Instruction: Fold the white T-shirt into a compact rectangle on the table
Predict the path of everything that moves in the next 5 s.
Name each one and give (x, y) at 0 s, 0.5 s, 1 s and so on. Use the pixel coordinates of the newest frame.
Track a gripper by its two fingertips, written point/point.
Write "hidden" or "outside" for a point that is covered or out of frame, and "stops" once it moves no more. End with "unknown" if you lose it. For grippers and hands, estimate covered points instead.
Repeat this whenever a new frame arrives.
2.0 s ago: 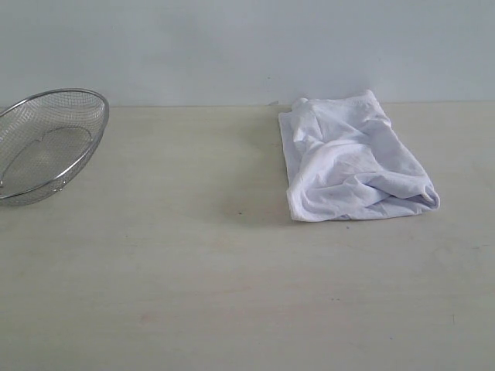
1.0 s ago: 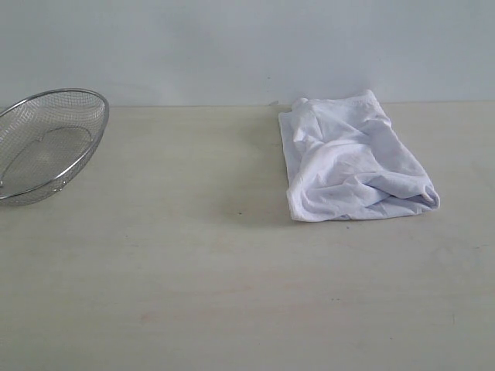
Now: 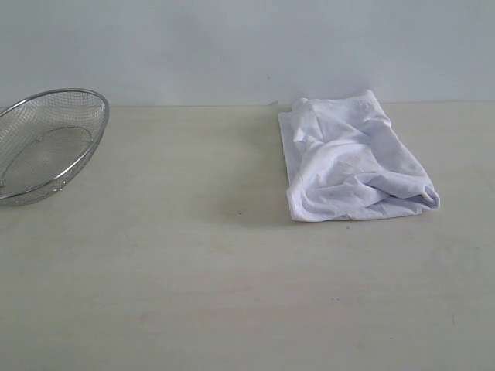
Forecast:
robot's left gripper: outside outside outside outside outside outside (47, 104)/(50, 103) (164, 51)/(167, 50) (242, 61)/(244, 62) (288, 137)/(290, 138) (324, 178)/(326, 179)
robot's right gripper: outside outside outside outside outside outside outside (420, 86)/(420, 86) (385, 123)/(386, 122) (398, 146)/(399, 146) (384, 167)/(384, 167)

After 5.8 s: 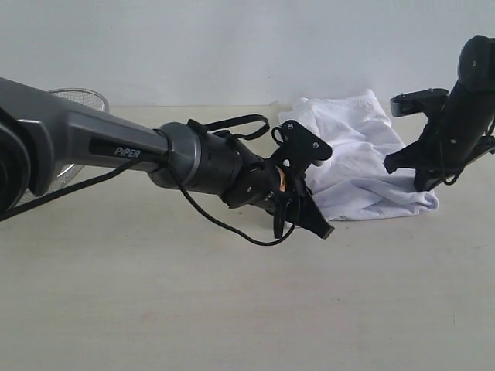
robot's left gripper: (302, 206)/(304, 207) (293, 202)/(295, 204) (295, 204)/(296, 205) (279, 201)/(280, 203) (273, 182)/(275, 184) (321, 185)/(322, 187) (343, 191)/(350, 200) (333, 173)/(352, 200) (338, 195)/(350, 213) (347, 206)/(350, 211) (324, 213)/(325, 218)
robot's right gripper: (419, 189)/(420, 189) (420, 186)/(421, 186) (395, 188)/(395, 188) (403, 203)/(403, 203) (410, 196)/(410, 196) (386, 111)/(386, 111) (355, 133)/(355, 133) (354, 139)/(354, 139) (353, 140)/(353, 141) (352, 142)/(352, 142) (357, 149)/(357, 149)

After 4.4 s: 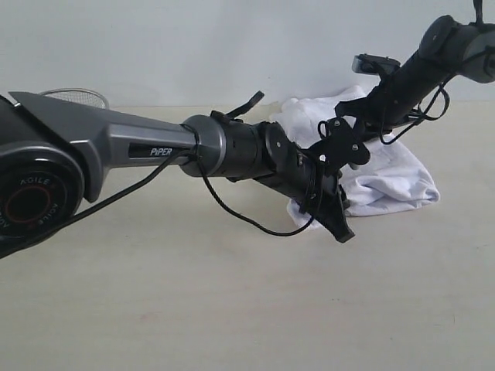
robot's left gripper: (346, 203)/(349, 208) (330, 214)/(332, 219) (318, 194)/(318, 199) (317, 205)/(327, 233) (335, 126)/(337, 129) (371, 174)/(372, 176) (373, 212)/(375, 215) (374, 170)/(376, 173) (328, 154)/(330, 156) (306, 157)/(308, 159) (308, 159)/(310, 161)
robot's right gripper: (352, 140)/(353, 140) (356, 148)/(357, 149) (357, 149)/(357, 149) (357, 149)/(357, 149) (357, 148)/(358, 148) (358, 148)/(358, 148) (358, 148)/(358, 148) (367, 135)/(368, 135) (369, 119)/(369, 119) (363, 141)/(363, 141) (396, 146)/(396, 146)

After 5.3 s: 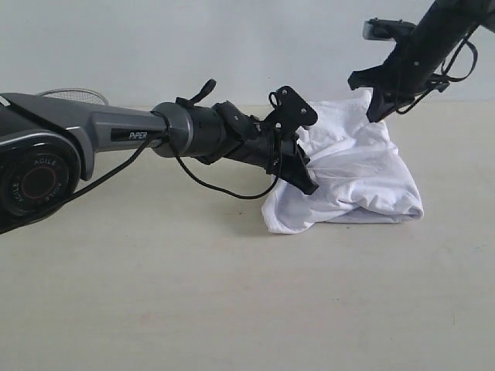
robot's left gripper: (307, 159)/(309, 161) (307, 159)/(309, 161) (308, 160)/(309, 162) (308, 161)/(310, 163) (308, 161)/(310, 163) (322, 149)/(324, 151) (314, 204)/(316, 206) (310, 198)/(311, 200) (329, 142)/(331, 144) (281, 124)/(283, 126) (162, 170)/(165, 172)
robot's right gripper: (371, 120)/(371, 120) (369, 181)/(369, 181) (425, 167)/(425, 167) (378, 192)/(378, 192) (422, 204)/(422, 204) (384, 147)/(384, 147) (366, 159)/(366, 159) (360, 177)/(361, 177) (369, 122)/(369, 122) (395, 107)/(396, 107) (422, 192)/(423, 192)

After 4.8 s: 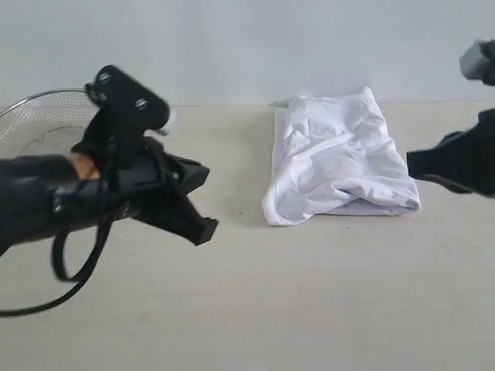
robot's left gripper: (207, 170)/(210, 172) (142, 154)/(146, 156) (139, 144)/(143, 146) (139, 144)/(143, 146) (139, 144)/(143, 146) (139, 144)/(143, 146) (139, 144)/(143, 146) (139, 144)/(143, 146) (139, 144)/(143, 146) (54, 73)/(59, 75) outside
robot's right gripper: (409, 159)/(410, 159) (429, 203)/(430, 203) (437, 198)/(438, 198) outside outside outside outside outside stops

